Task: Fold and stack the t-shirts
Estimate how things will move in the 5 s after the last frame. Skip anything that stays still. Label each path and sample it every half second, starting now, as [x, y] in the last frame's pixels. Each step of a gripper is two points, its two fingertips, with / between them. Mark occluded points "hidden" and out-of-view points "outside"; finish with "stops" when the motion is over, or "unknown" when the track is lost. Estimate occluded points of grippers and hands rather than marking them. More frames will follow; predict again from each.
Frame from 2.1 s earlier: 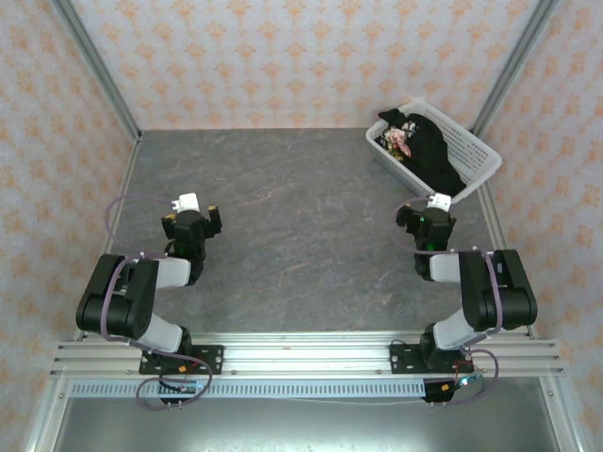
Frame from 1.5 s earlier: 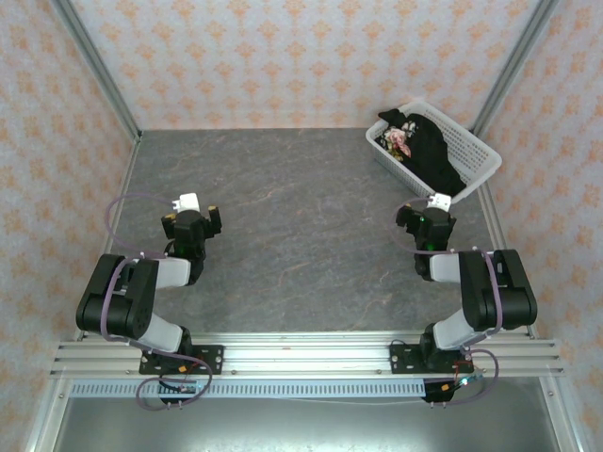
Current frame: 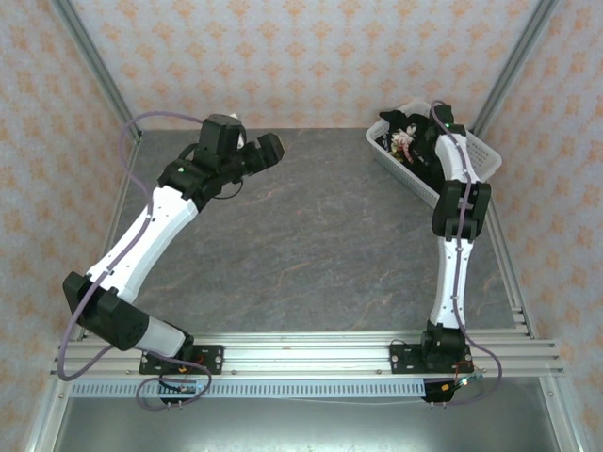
black t-shirt with floral print: [421, 153] [425, 115] [399, 85] [253, 231] [245, 229] [245, 229] [251, 218] [282, 164] [272, 155] [270, 196] [276, 207]
robot's left gripper: [249, 160]/[278, 149] [238, 169]/[263, 160] [214, 176]/[244, 166] [174, 195]/[208, 181] [190, 227]/[222, 218] [205, 226]/[223, 221] [208, 195]/[209, 195] [184, 102]/[184, 102] [158, 136]/[158, 136] [175, 235]/[176, 235] [190, 258]/[214, 247]
robot's right gripper: [417, 158]/[428, 165] [444, 96]/[444, 96] [386, 45]/[387, 45] [236, 217]/[256, 211] [295, 193]/[315, 197] [281, 227]/[294, 231] [300, 201]/[300, 201] [355, 67]/[355, 67] [369, 95]/[369, 95] [388, 231]/[388, 231] [393, 247]/[393, 247]

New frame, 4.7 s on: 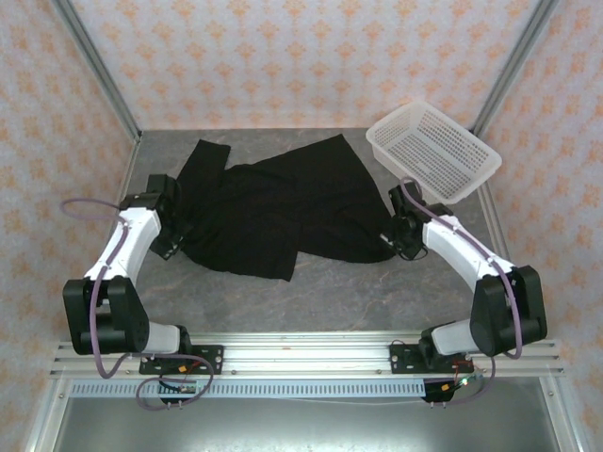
black t-shirt with floral print: [276, 207] [276, 207] [275, 207] [279, 211] [283, 214] [282, 215] [266, 209] [242, 196] [230, 177] [249, 127] [250, 57]
robot's left gripper: [177, 247]/[178, 247] [205, 260]/[231, 253] [263, 268]/[293, 269] [238, 264]/[238, 264] [181, 258]/[181, 258] [177, 262]/[177, 262] [176, 257]/[176, 257] [135, 179]/[135, 179] [49, 165]/[49, 165] [134, 99]/[135, 99] [79, 37]/[79, 37]
robot's right gripper: [390, 245]/[390, 245] [393, 247]/[393, 247] [394, 247]/[394, 247] [402, 250]/[402, 250] [398, 262]/[421, 274] [377, 271]/[401, 283] [382, 256]/[382, 256] [379, 137]/[379, 137] [389, 124]/[389, 124] [337, 90]/[337, 90] [393, 12]/[393, 12]

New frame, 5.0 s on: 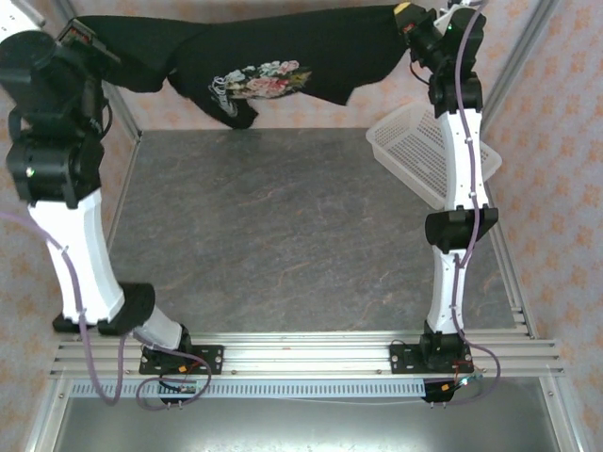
black t-shirt with floral print: [250, 57] [262, 134] [274, 211] [283, 221] [285, 223] [285, 223] [275, 224] [262, 227] [263, 229] stops
robot's left gripper: [79, 36]/[79, 36] [167, 230]/[167, 230] [198, 280]/[198, 280] [200, 279]/[200, 279] [183, 283]/[197, 270] [206, 184]/[209, 182] [203, 181]/[203, 181] [147, 212]/[147, 211] [182, 163]/[189, 154] [202, 148]/[207, 140] [195, 151]/[201, 134]
robot's right gripper: [393, 11]/[393, 11] [349, 188]/[349, 188] [379, 262]/[379, 262] [387, 287]/[387, 287] [393, 277]/[407, 287] [370, 211]/[379, 215] [351, 185]/[360, 189] [329, 180]/[340, 184] [329, 185]/[339, 188] [351, 199]/[362, 203] [347, 194]/[362, 198]

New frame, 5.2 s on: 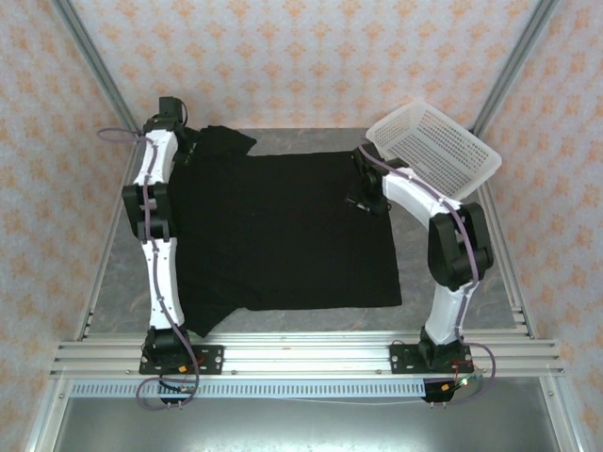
black t-shirt with floral print: [268, 231] [268, 231] [270, 218] [272, 213] [272, 213] [272, 213] [272, 213] [272, 213] [269, 217] [268, 221] [268, 225]
robot's left gripper: [189, 158]/[197, 142] [197, 251]/[208, 241] [204, 216]/[217, 204] [168, 228]/[187, 211] [176, 294]/[190, 270] [184, 298]/[189, 281] [181, 285]/[181, 285] [187, 288]/[187, 288] [180, 308]/[180, 308] [175, 321]/[175, 321] [181, 292]/[181, 292]
robot's right gripper: [350, 206]/[366, 210] [346, 228]/[358, 231] [353, 203]/[365, 208] [352, 197]/[369, 202] [353, 241]/[373, 247] [353, 239]/[372, 245] [356, 239]/[374, 245] [384, 253]/[401, 264] [392, 271]/[403, 280] [398, 271]/[398, 271] [401, 276]/[401, 276]

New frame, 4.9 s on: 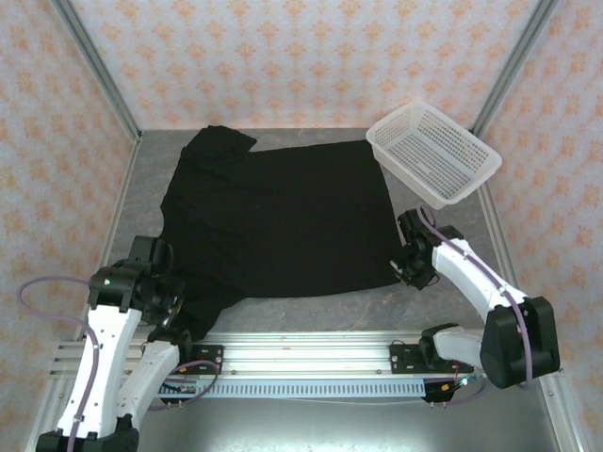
black t-shirt with floral print: [268, 225] [270, 225] [272, 224] [274, 218] [275, 206] [276, 200] [277, 200] [277, 200] [277, 200] [277, 200] [274, 208]
robot's left gripper: [176, 307]/[176, 307] [216, 298]/[216, 298] [191, 306]/[206, 286] [184, 281]/[191, 273] [189, 206]/[197, 198] [179, 265]/[200, 250] [187, 284]/[206, 270] [198, 268]/[199, 268] [176, 284]/[196, 266] [192, 283]/[201, 273] [191, 279]/[191, 279]
robot's right gripper: [400, 278]/[400, 278] [410, 265]/[410, 265] [414, 262]/[414, 262] [410, 260]/[410, 260] [400, 245]/[400, 245] [397, 236]/[397, 236] stops

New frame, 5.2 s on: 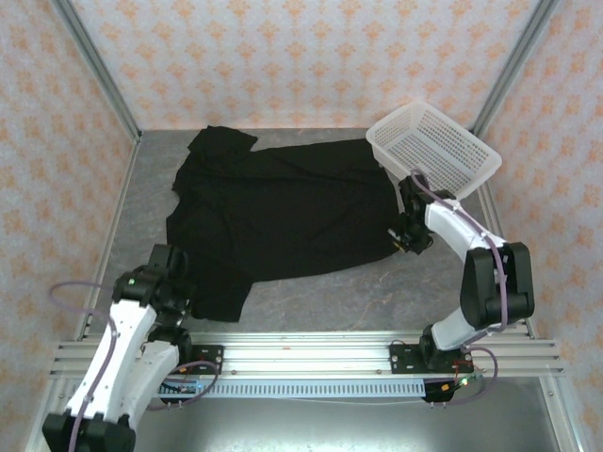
black t-shirt with floral print: [270, 215] [271, 227] [278, 223] [277, 214] [277, 205] [277, 200] stops
robot's left gripper: [187, 310]/[187, 310] [180, 317]/[180, 317] [183, 279]/[183, 279] [187, 231]/[187, 231] [183, 211]/[183, 211] [188, 199]/[188, 199] [191, 193]/[191, 193] [173, 194]/[195, 181] [164, 275]/[179, 259] [168, 261]/[172, 255] [162, 256]/[162, 256]
robot's right gripper: [398, 246]/[398, 246] [406, 282]/[406, 282] [404, 271]/[404, 271] [402, 247]/[402, 247] [399, 227]/[399, 227] [395, 217]/[395, 217] [392, 213]/[392, 213] [387, 203]/[403, 211] [390, 238]/[407, 248] [392, 242]/[400, 247] [398, 244]/[398, 244]

